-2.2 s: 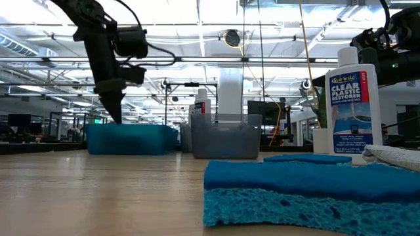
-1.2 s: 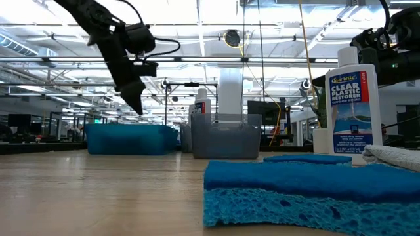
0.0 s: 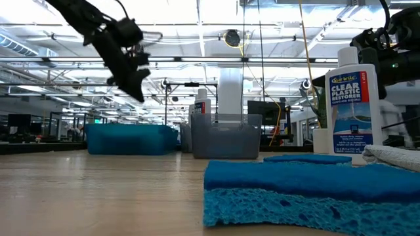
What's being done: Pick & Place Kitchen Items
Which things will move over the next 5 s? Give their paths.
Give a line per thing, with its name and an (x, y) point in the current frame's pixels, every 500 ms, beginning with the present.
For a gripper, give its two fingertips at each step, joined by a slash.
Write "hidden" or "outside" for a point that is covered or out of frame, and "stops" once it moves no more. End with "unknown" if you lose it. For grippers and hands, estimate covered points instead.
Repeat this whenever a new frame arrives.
robot's left gripper: (143, 103)/(144, 104) (154, 111)/(155, 111) (150, 141)/(151, 141) (144, 88)/(146, 88) (135, 92)/(136, 92) (135, 141)/(137, 141) (139, 114)/(140, 114) (141, 78)/(142, 78) (139, 137)/(140, 137) (149, 116)/(151, 116) (140, 52)/(140, 50)

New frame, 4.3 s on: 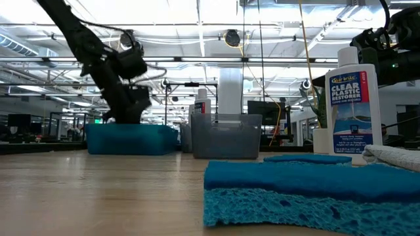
white plastic restorer bottle: (352, 107) (352, 107) (352, 107) (352, 107) (352, 107) (352, 107) (352, 107) (352, 107) (352, 107) (352, 107) (346, 98)
robot's left gripper: (141, 139)/(142, 139) (150, 74)/(151, 73) (124, 56)/(124, 54) (111, 70)/(110, 68) (109, 68)/(108, 66) (110, 72)/(109, 70) (110, 73)/(109, 72) (111, 74)/(110, 73) stops
robot's right gripper: (317, 90)/(317, 90) (317, 90)/(317, 90) (317, 90)/(317, 90) (317, 90)/(317, 90) (321, 42)/(321, 43) (333, 17)/(333, 19) outside outside/(319, 7) (381, 33)/(367, 50) (381, 96)/(366, 104) (347, 123)/(340, 127)

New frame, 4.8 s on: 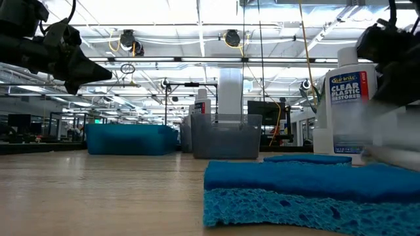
white plastic restorer bottle: (352, 107) (336, 85) (320, 62) (306, 61) (293, 65) (283, 69) (283, 70) (283, 71) (283, 70) (263, 50) (244, 52)
white plastic restorer bottle: (394, 128) (386, 136) (379, 143) stops
robot's left gripper: (112, 77)/(112, 75) (112, 77)/(112, 75) (115, 64)/(115, 61) (149, 29)/(147, 9) (229, 11)/outside (274, 29)/(276, 8) (281, 31)/(286, 11) (286, 38)/(290, 27) (288, 32)/(290, 26) (273, 13)/(276, 6) (230, 6)/(234, 3)
robot's right gripper: (361, 117)/(350, 120) (344, 133)/(339, 136) (315, 87)/(315, 88) (281, 46)/(280, 49) (272, 82)/(272, 85) (272, 82)/(272, 85) (273, 84)/(273, 87) (274, 85)/(273, 87) (274, 86)/(274, 88) (281, 75)/(278, 85) (287, 54)/(283, 70)

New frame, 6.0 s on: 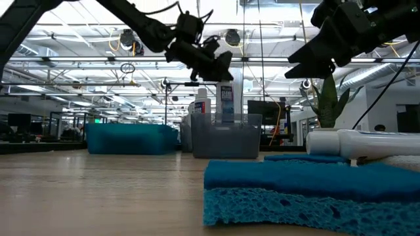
white plastic restorer bottle: (226, 102) (222, 116) (221, 118) (219, 120) stops
white plastic restorer bottle: (377, 145) (377, 145) (377, 145) (377, 145) (377, 145) (377, 145) (377, 145) (377, 145) (379, 145) (384, 137) (373, 107)
robot's left gripper: (228, 79)/(233, 77) (225, 93)/(230, 93) (225, 97)/(230, 97) (223, 99)/(228, 99) (218, 97)/(228, 97) (207, 62)/(219, 60) (186, 50)/(192, 39) (180, 68)/(186, 55) stops
robot's right gripper: (287, 60)/(285, 74) (288, 70)/(287, 81) (288, 70)/(287, 81) (288, 70)/(287, 81) (288, 70)/(287, 81) (288, 70)/(287, 82) (287, 67)/(288, 82) (352, 76)/(327, 93) outside/(419, 159) outside outside/(406, 130)

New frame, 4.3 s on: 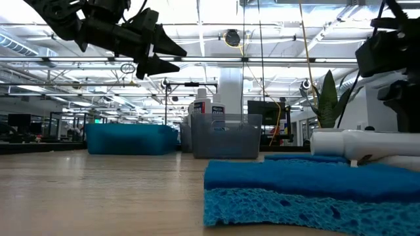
white plastic restorer bottle: (381, 145) (389, 125) (348, 81) (288, 47) (270, 36) (260, 35) (246, 41) (232, 47) (222, 59) (215, 70) (222, 84)
robot's left gripper: (181, 68)/(187, 54) (181, 68)/(187, 54) (182, 67)/(188, 48) (201, 30)/(204, 7) (241, 9)/outside (239, 13)/outside (241, 12)/(245, 5) (224, 17)/(228, 13) (214, 35)/(219, 31) (209, 48)/(213, 44) (220, 39)/(224, 36)
robot's right gripper: outside/(417, 168) outside (372, 96)/(353, 101) (278, 61)/(286, 55) (260, 56)/(274, 48) (259, 51)/(273, 45) (250, 53)/(264, 48) (262, 38)/(279, 35) (272, 42)/(287, 41) (275, 51)/(290, 45) (266, 48)/(274, 54)

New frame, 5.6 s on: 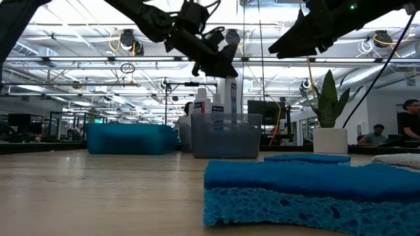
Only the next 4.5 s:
white plastic restorer bottle: (230, 102) (229, 108) (228, 115) (228, 120) stops
white folded towel: (402, 162) (402, 162) (402, 162) (402, 162) (402, 162) (402, 162) (402, 162) (405, 160) (407, 158) (392, 130)
robot's left gripper: (232, 75)/(237, 74) (232, 94)/(237, 93) (229, 96)/(238, 94) (218, 73)/(231, 68) (202, 57)/(211, 46) (192, 80)/(201, 68) (196, 73)/(204, 60) stops
robot's right gripper: (271, 51)/(279, 56) (272, 53)/(279, 58) (272, 53)/(279, 57) (272, 54)/(279, 58) (280, 60)/(281, 70) (387, 122)/(367, 142) outside outside outside (375, 96)/(375, 96)

